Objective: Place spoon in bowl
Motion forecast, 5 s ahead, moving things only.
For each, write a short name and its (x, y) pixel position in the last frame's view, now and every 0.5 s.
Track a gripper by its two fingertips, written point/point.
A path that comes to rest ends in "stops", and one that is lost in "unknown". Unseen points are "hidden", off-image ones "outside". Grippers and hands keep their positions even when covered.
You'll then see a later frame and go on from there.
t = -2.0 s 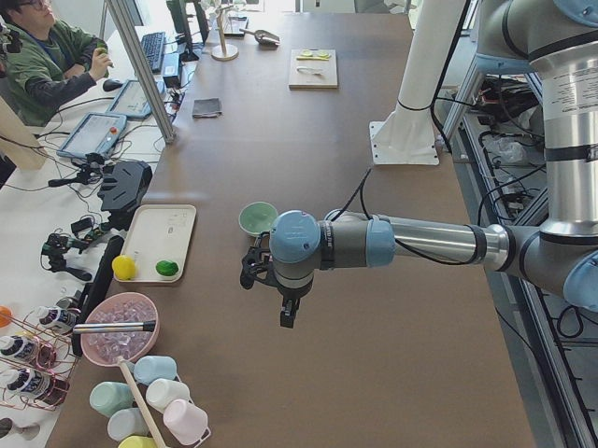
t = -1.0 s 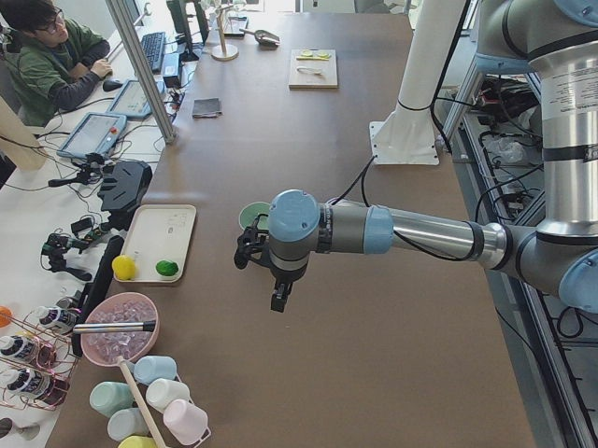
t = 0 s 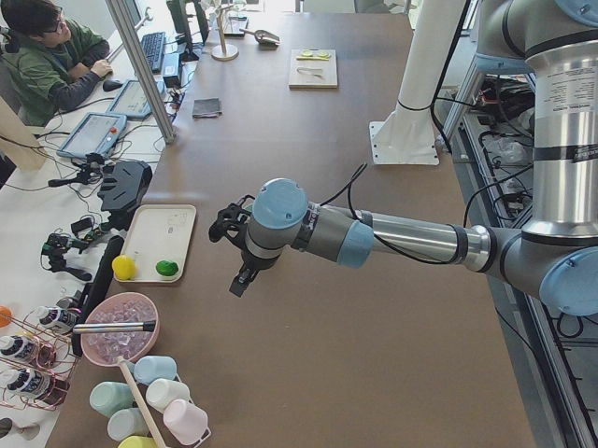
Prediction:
green bowl: (259, 219) hidden hidden hidden hidden hidden hidden hidden (274, 140) (281, 137) (288, 133)
left gripper: (232, 291)/(238, 296) (235, 284)/(242, 289) (239, 276)/(245, 279) (240, 265)/(246, 267) (236, 249)/(241, 251) (240, 240)/(244, 242) (243, 230)/(248, 232) (259, 191)/(264, 193) (273, 157)/(277, 158) (267, 163)/(271, 164) (261, 168)/(266, 169)
right gripper: outside (292, 17)/(295, 17) (288, 31)/(291, 31) (286, 42)/(289, 43) (290, 42)/(293, 42) (290, 42)/(293, 42) (291, 42)/(293, 42) (291, 42)/(293, 42) (291, 42)/(294, 42) (292, 45)/(295, 45) (293, 49)/(296, 49)

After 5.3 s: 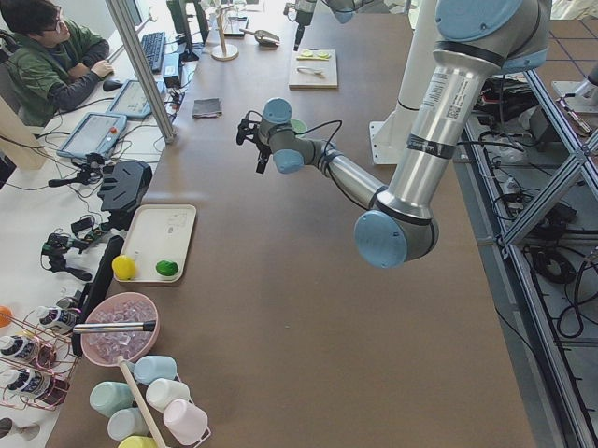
white spoon: (310, 70) (310, 70) (310, 70) (310, 70) (306, 75) (301, 81) (296, 87) (288, 100) (287, 110) (286, 121) (285, 129)
left gripper: (258, 172)/(263, 173) (244, 201)/(250, 203) (240, 213)/(245, 215) stops
right gripper: (294, 50)/(297, 50) (302, 58)/(305, 58) (304, 64)/(307, 64) (303, 69)/(306, 70) (298, 75)/(301, 76) (293, 80)/(295, 82) (287, 86)/(290, 88) (280, 98)/(283, 100) (279, 102)/(282, 104) stops

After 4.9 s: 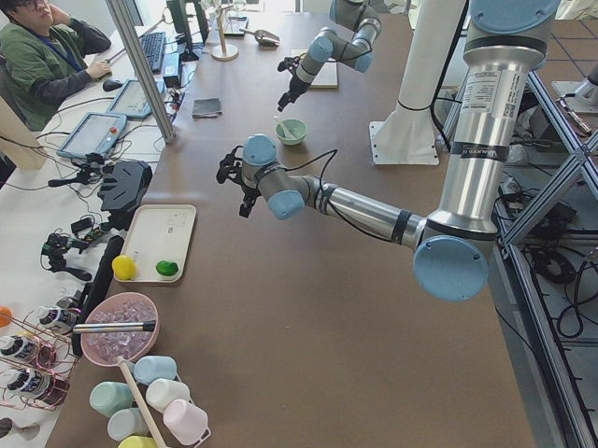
left gripper: (241, 216)/(247, 217) (237, 243)/(243, 245) (231, 278)/(238, 282) (232, 310)/(240, 314) (250, 328)/(258, 332) (267, 345)/(274, 348) (270, 343)/(278, 346) (271, 343)/(278, 346) (271, 344)/(279, 346) (276, 345)/(283, 348) (277, 346)/(285, 349)
right gripper: (278, 109)/(281, 111) (285, 83)/(289, 84) (290, 55)/(294, 55) (293, 35)/(297, 35) outside outside outside outside outside outside outside

